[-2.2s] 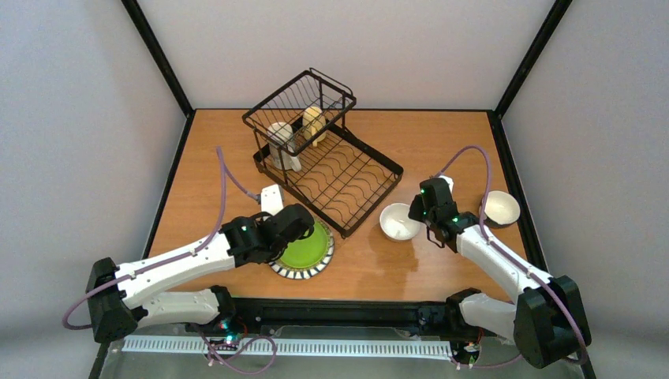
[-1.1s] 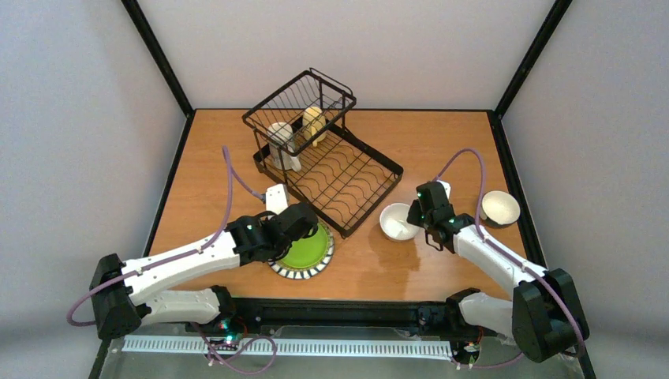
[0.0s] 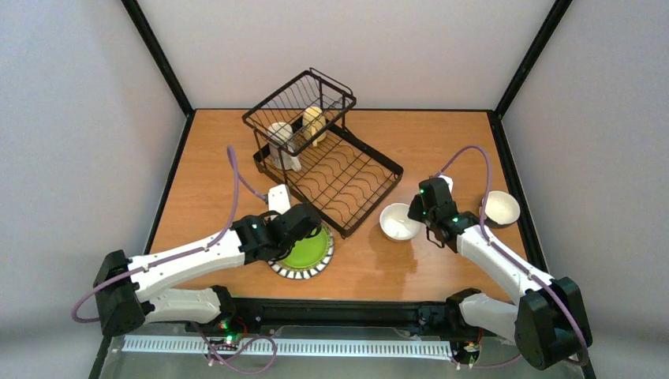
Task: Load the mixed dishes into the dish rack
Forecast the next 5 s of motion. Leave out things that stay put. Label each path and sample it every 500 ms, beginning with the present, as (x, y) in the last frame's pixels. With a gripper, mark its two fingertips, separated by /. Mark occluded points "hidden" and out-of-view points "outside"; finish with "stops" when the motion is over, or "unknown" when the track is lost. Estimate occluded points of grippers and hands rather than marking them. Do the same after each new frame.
black wire dish rack: (323, 153) (323, 153) (323, 153) (323, 153) (323, 153) (323, 153) (322, 153) (324, 152) (335, 148) (352, 144) (367, 141)
white mug: (282, 146) (282, 146) (282, 146) (282, 146) (282, 146) (282, 146) (282, 145) (285, 142) (298, 134) (320, 124) (341, 118)
yellow mug: (314, 125) (314, 125) (314, 125) (314, 125) (314, 125) (314, 125) (314, 125) (318, 124) (336, 120) (360, 117) (382, 117)
right gripper: (410, 213)/(417, 220) (405, 178)/(409, 186) (385, 157)/(391, 165) (371, 144)/(377, 150) (369, 146)/(375, 151) (367, 146)/(373, 150) (368, 146)/(372, 150) (370, 147)/(375, 151) (381, 150)/(385, 153) (395, 155)/(399, 157) (407, 162)/(411, 163)

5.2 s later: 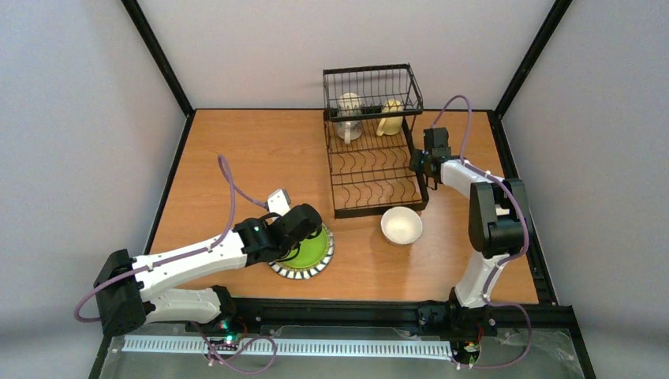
white mug: (349, 116) (359, 117) (360, 117) (361, 117) (365, 117) stops
yellow mug: (391, 117) (400, 120) (402, 121) (403, 122) (406, 124) stops
left gripper: (313, 221)/(318, 230) (317, 221)/(322, 230) (342, 217)/(345, 227) (364, 214)/(365, 226) (373, 218)/(374, 229) (381, 220)/(381, 232) (388, 220)/(386, 232) (390, 222)/(384, 232) (391, 225)/(383, 232) stops
right gripper: (412, 164)/(416, 165) (416, 169)/(420, 170) (417, 169)/(421, 170) (417, 170)/(422, 171) (419, 173)/(423, 174) (420, 175)/(425, 176) (420, 175)/(425, 177) (421, 176)/(427, 180) (423, 177)/(429, 183) (428, 174)/(433, 182) (433, 168)/(439, 177)

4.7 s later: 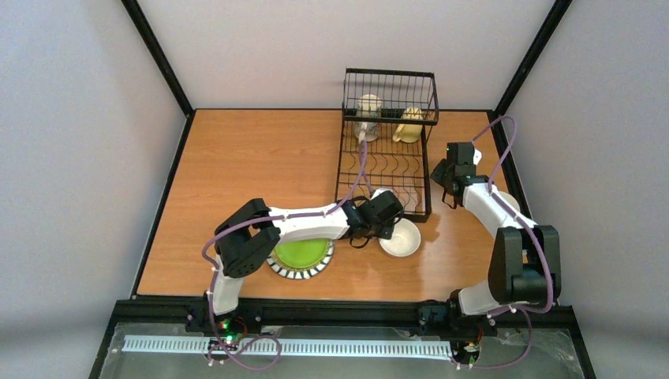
white bowl: (399, 238) (401, 238) (387, 212) (386, 189) (395, 173) (402, 170) (399, 172) (399, 174) (399, 172) (401, 162) (401, 152)
left gripper: (388, 229)/(382, 232) (389, 228)/(383, 230) (383, 216)/(379, 221) (383, 199)/(380, 205) (386, 183)/(383, 189) (390, 178)/(387, 184) (386, 173)/(382, 182) (382, 163)/(378, 174) (380, 151)/(375, 162) (385, 144)/(377, 153) (393, 142)/(384, 155)
right gripper: (431, 173)/(436, 181) (435, 165)/(441, 175) (428, 159)/(434, 171) (413, 161)/(417, 176) (409, 172)/(411, 186) (407, 178)/(409, 189) (406, 181)/(409, 191) (406, 184)/(410, 192) (407, 183)/(411, 190) (410, 173)/(415, 179) (411, 161)/(418, 165)

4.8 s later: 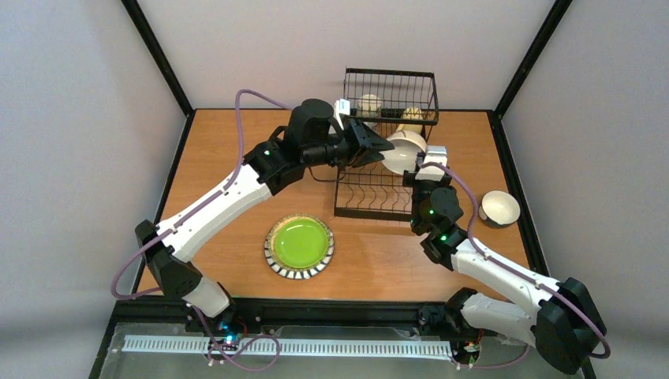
white bowl: (403, 153) (398, 150) (390, 156) (385, 159) (384, 155) (384, 149) (387, 149) (389, 149) stops
left gripper: (394, 146)/(385, 158) (391, 136)/(384, 151) (393, 135)/(387, 152) (394, 134)/(387, 151) (390, 134)/(382, 151) (387, 133)/(379, 149) (392, 132)/(383, 149) (397, 132)/(387, 148) (403, 133)/(392, 147) (407, 134)/(397, 146) (409, 135)/(400, 144)
right gripper: (413, 163)/(419, 168) (409, 158)/(416, 161) (400, 162)/(408, 163) (396, 163)/(406, 161) (395, 158)/(407, 153) (395, 152)/(407, 145) (397, 151)/(409, 145) (398, 150)/(411, 144) stops

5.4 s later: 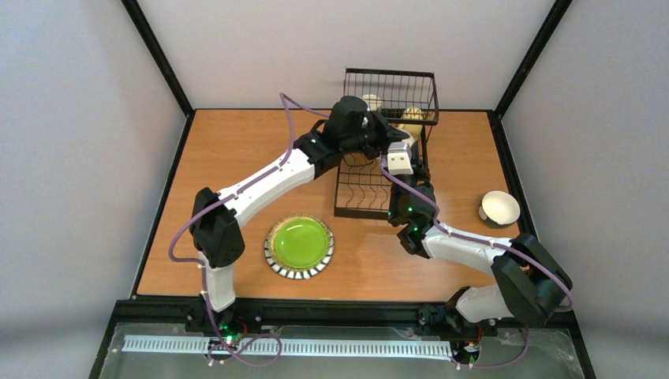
white bowl: (394, 148) (397, 143) (396, 144) (382, 149) (369, 158) (377, 161) (390, 167) (398, 172) (404, 177) (409, 182) (413, 185)
left gripper: (410, 135)/(402, 142) (410, 131)/(405, 137) (408, 134)/(403, 139) (395, 140)/(391, 145) (383, 152)/(380, 155) (385, 158)/(382, 161) (393, 166)/(391, 169) (399, 171)/(397, 174) (404, 174)/(402, 177) (409, 178)/(407, 181) (412, 179)/(410, 183)
right gripper: (403, 148)/(416, 143) (402, 142)/(417, 140) (398, 143)/(422, 137) (413, 137)/(435, 135) (427, 135)/(441, 139) (434, 145)/(448, 137) (438, 149)/(456, 133) (438, 150)/(456, 134) stops

